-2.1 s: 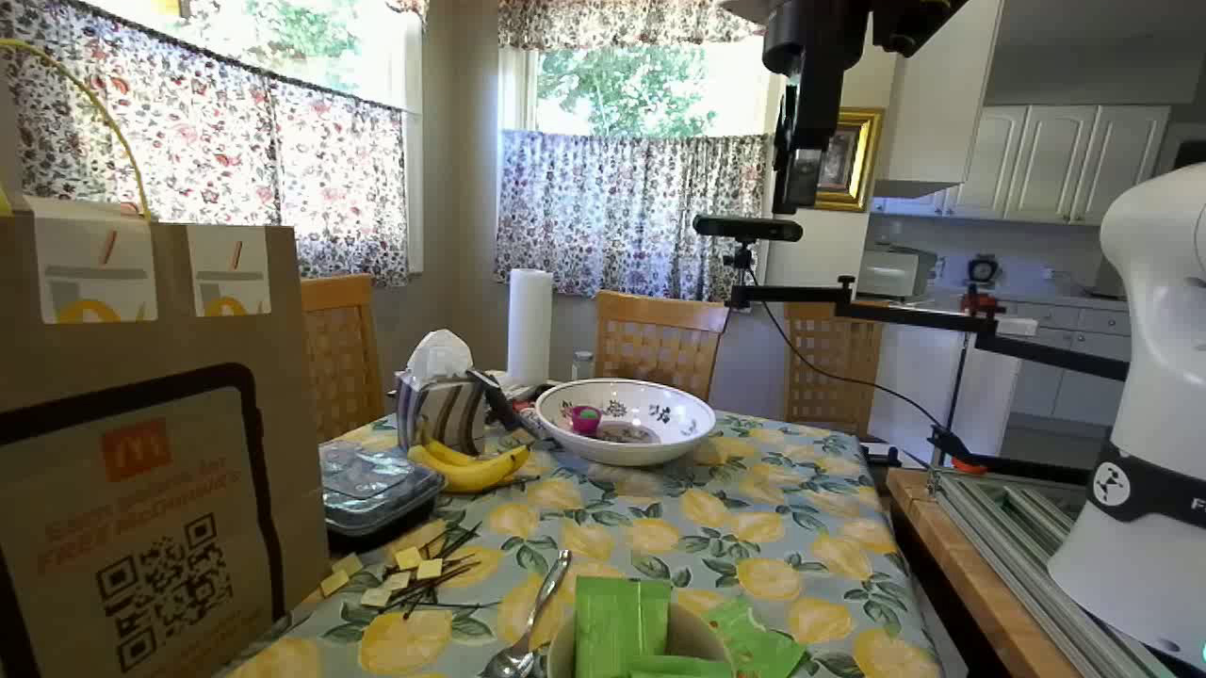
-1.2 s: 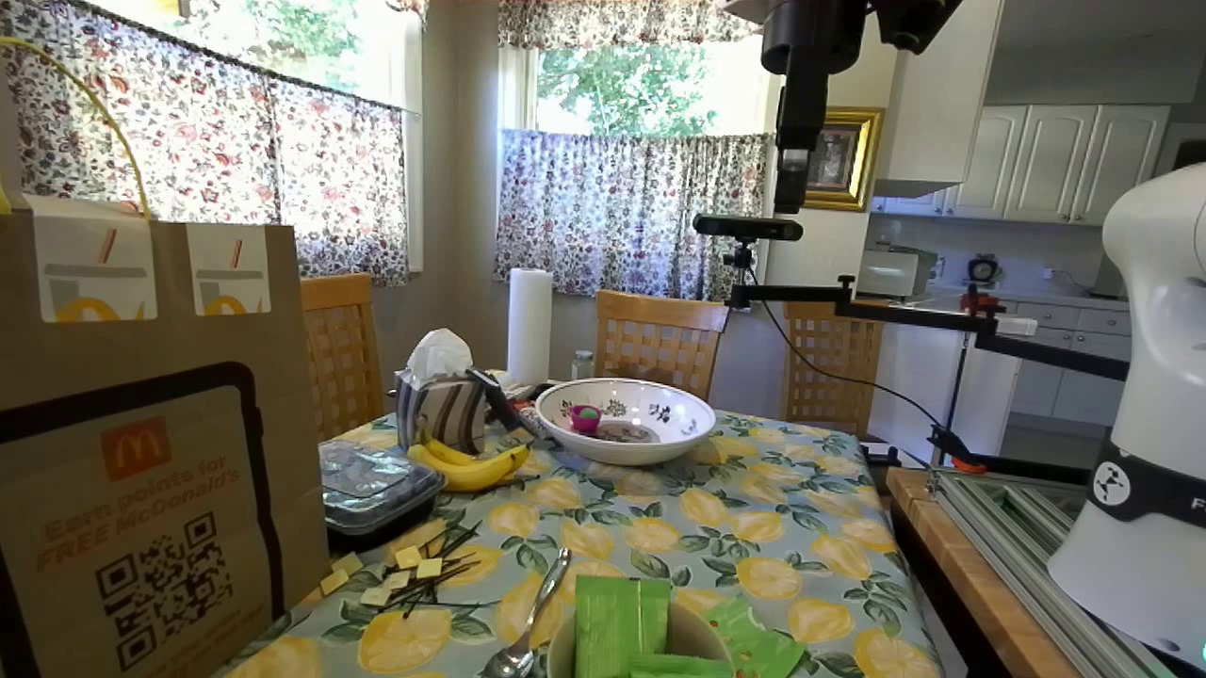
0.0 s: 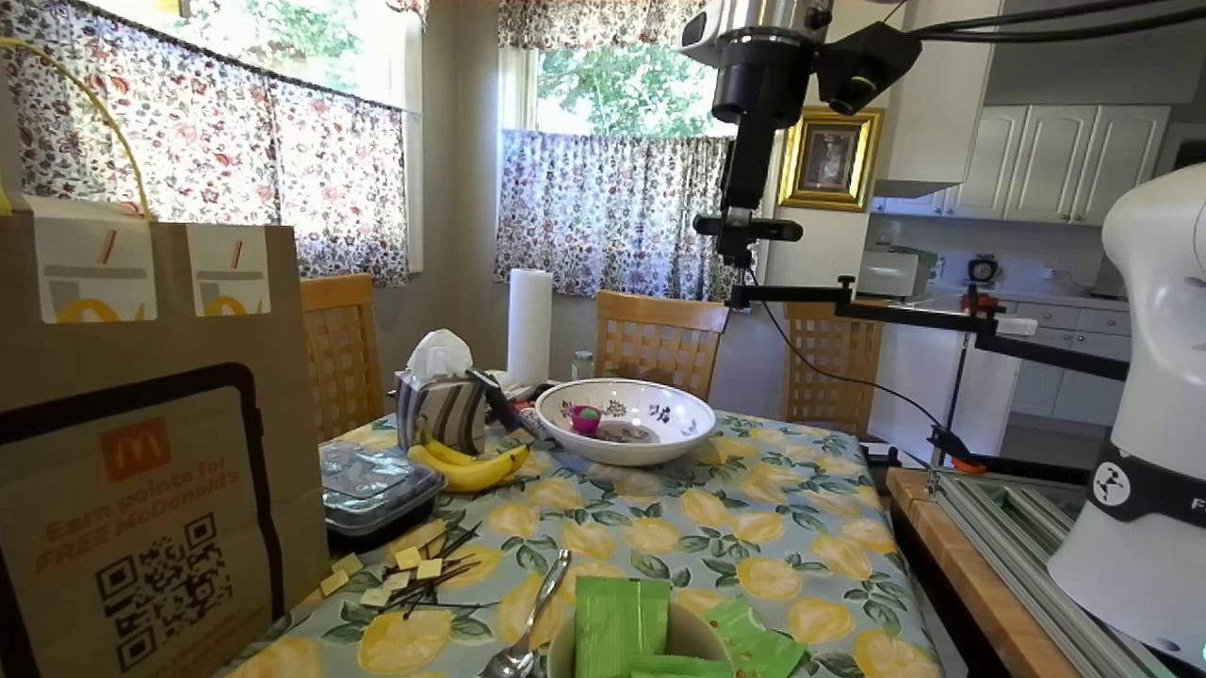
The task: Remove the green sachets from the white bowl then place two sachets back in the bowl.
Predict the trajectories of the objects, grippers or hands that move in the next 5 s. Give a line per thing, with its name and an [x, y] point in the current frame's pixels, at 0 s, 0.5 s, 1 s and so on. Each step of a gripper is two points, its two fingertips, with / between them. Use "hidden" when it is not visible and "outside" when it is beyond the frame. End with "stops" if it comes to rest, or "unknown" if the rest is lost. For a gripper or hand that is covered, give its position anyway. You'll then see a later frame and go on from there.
green sachet: [622, 637] [622, 637] [622, 637] [622, 637] [622, 637] [622, 637] [622, 637] [616, 641] [612, 644] [618, 641] [653, 608]
gripper: [723, 251]/[728, 255] [682, 328]/[719, 349] [658, 423]/[718, 460] [653, 431]/[710, 468] [609, 509]/[664, 557] [591, 562]/[641, 616] [587, 594]/[626, 649] [577, 610]/[589, 634] [579, 622]/[579, 623] [579, 631]/[579, 632] [626, 579]/[626, 580]

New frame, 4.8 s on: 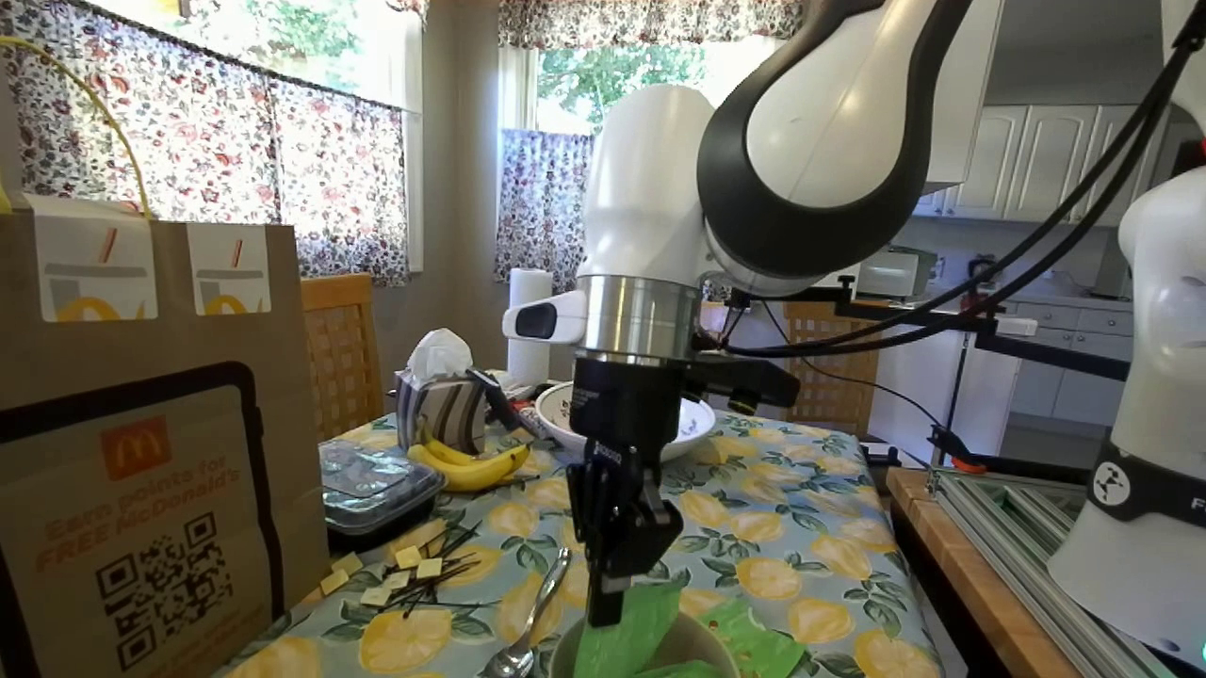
green sachet: [626, 638] [691, 563] [714, 505] [725, 481] [713, 496] [666, 537] [646, 588] stops
green sachet: [667, 676] [633, 667] stops
gripper: [602, 616]/[603, 617] [667, 525]/[667, 525] [697, 472]/[697, 472] [700, 449]/[700, 449] [693, 465]/[693, 465] [657, 491]/[655, 501] [633, 478]/[625, 510] [593, 514]/[614, 568] [621, 561]/[664, 604] [623, 587]/[669, 630] [612, 617]/[659, 664]

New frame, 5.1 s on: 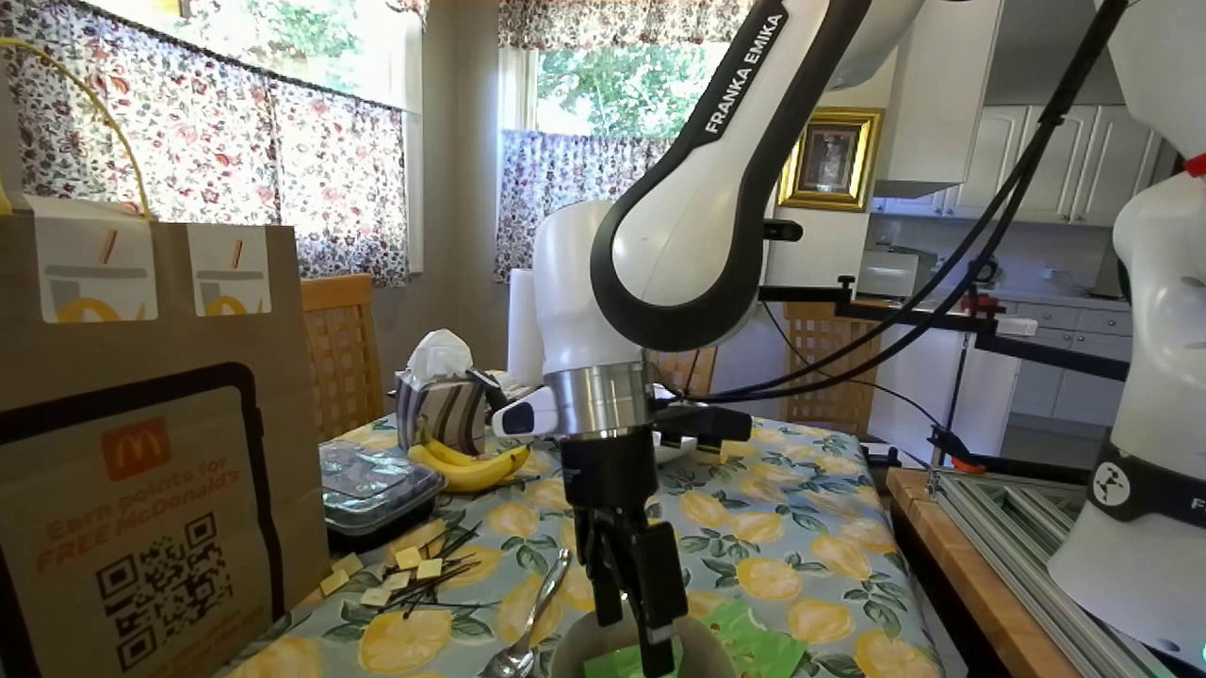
green sachet: [635, 669] [635, 671] [639, 676] [635, 654] [659, 607] [697, 548] [690, 514] [673, 518] [656, 541] [652, 557] [632, 584]
gripper: [611, 621]/[658, 669] [619, 643]/outside [632, 671]/outside [631, 676]/outside [642, 603]/[645, 607] [697, 536]/[699, 539] [697, 504]/[698, 507] [673, 504]/[674, 507] [658, 531]/[659, 534] [653, 546]/[657, 554] [645, 531]/[658, 561]

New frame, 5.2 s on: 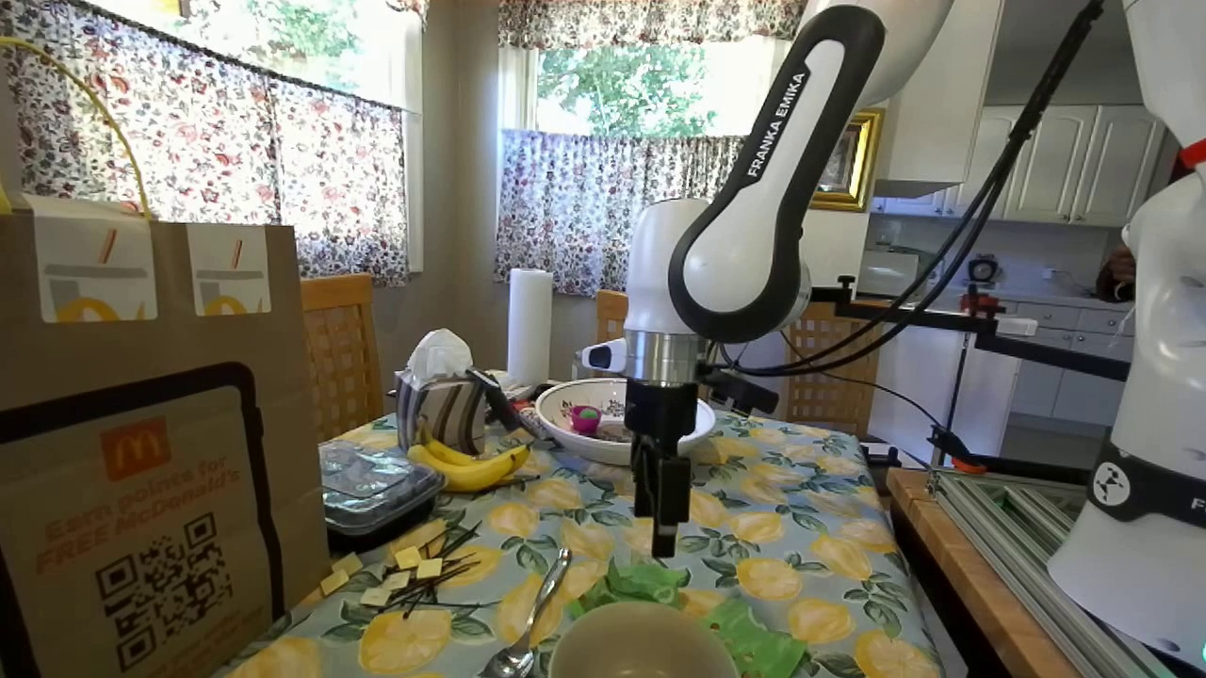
gripper: [643, 518]/[663, 555] [669, 487]/[714, 524] [655, 477]/[709, 515] [650, 479]/[706, 517] [635, 473]/[705, 503] [611, 478]/[684, 502] [565, 515]/[645, 532] [591, 575]/[670, 581] [581, 584]/[657, 583] stops

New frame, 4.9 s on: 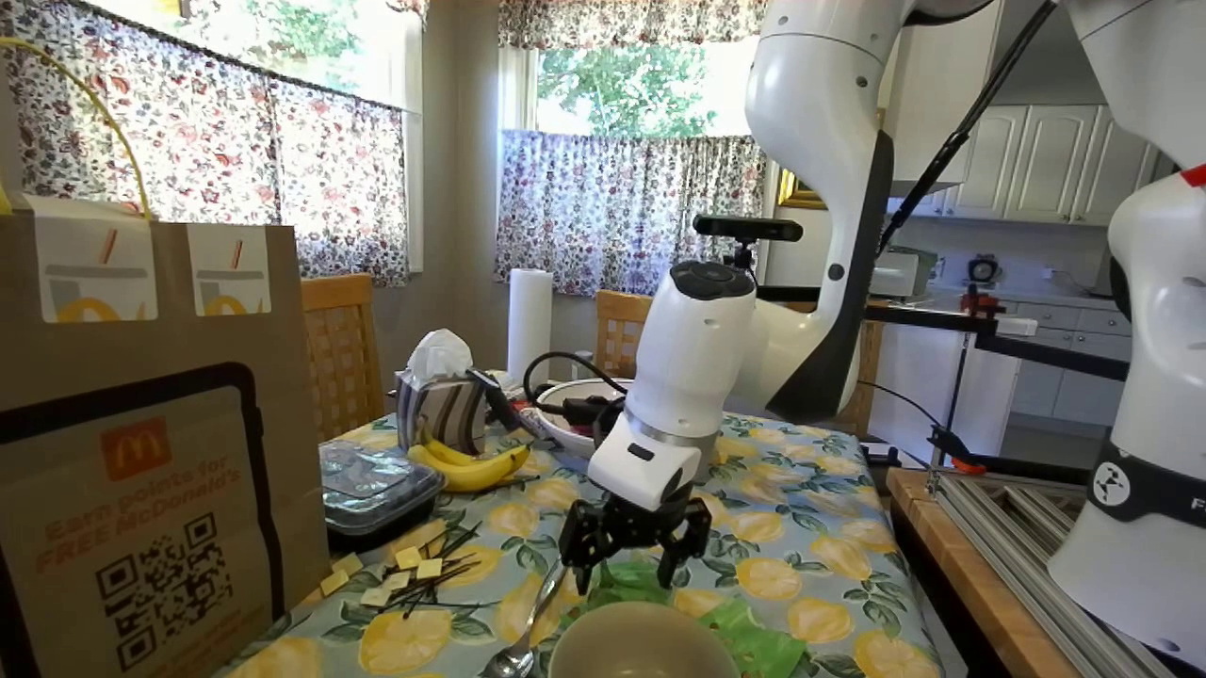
green sachet: [646, 588] [646, 588] [647, 589] [647, 591] [641, 576] [641, 543] [647, 546] [654, 598] [662, 636] [668, 650] [668, 645]
green sachet: [620, 597] [620, 597] [620, 597] [617, 596] [614, 579] [616, 547] [619, 547] [623, 601] [630, 643] [639, 663] [639, 668]
gripper: [583, 589]/[658, 582] [590, 599]/[662, 583] [598, 604]/[656, 587] [611, 598]/[636, 591] [617, 574]/[626, 573] [626, 528]/[634, 528] [621, 518]/[631, 519] [625, 571]/[637, 573] [639, 621]/[652, 622] [635, 623]/[659, 624] [605, 609]/[690, 620]

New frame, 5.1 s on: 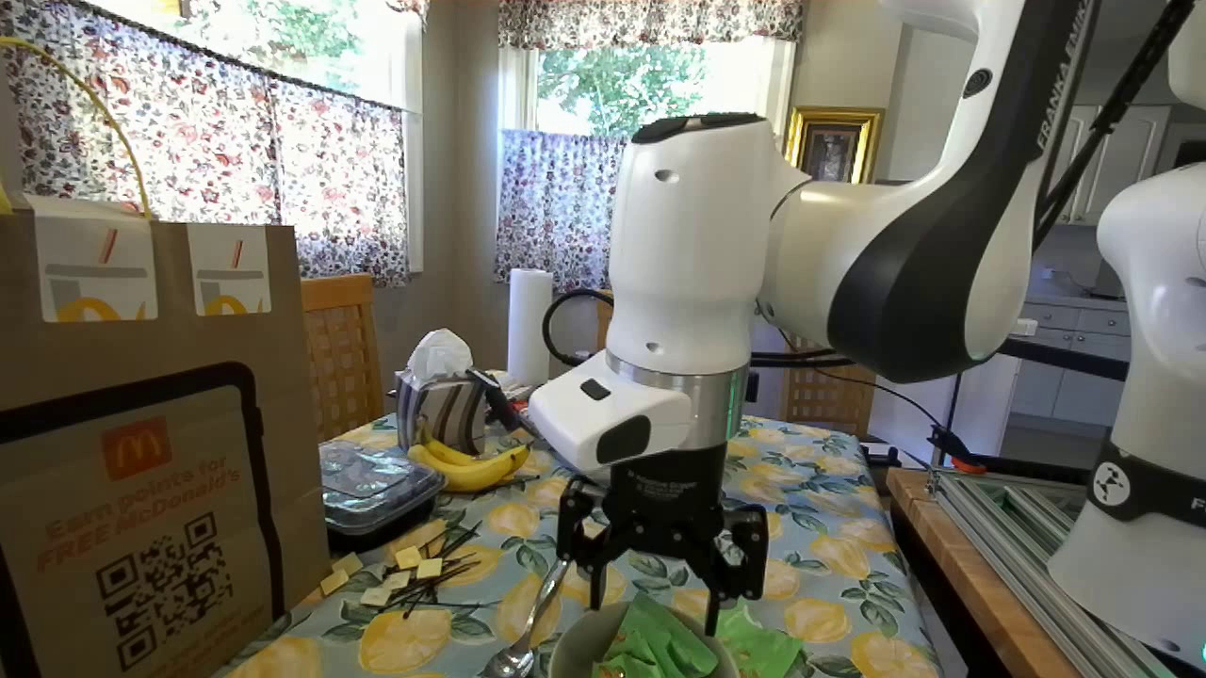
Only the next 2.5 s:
gripper: [599, 600]/[700, 621] [606, 527]/[703, 575] [664, 469]/[731, 514] [702, 440]/[742, 482] [692, 427]/[722, 470] [697, 433]/[734, 479]

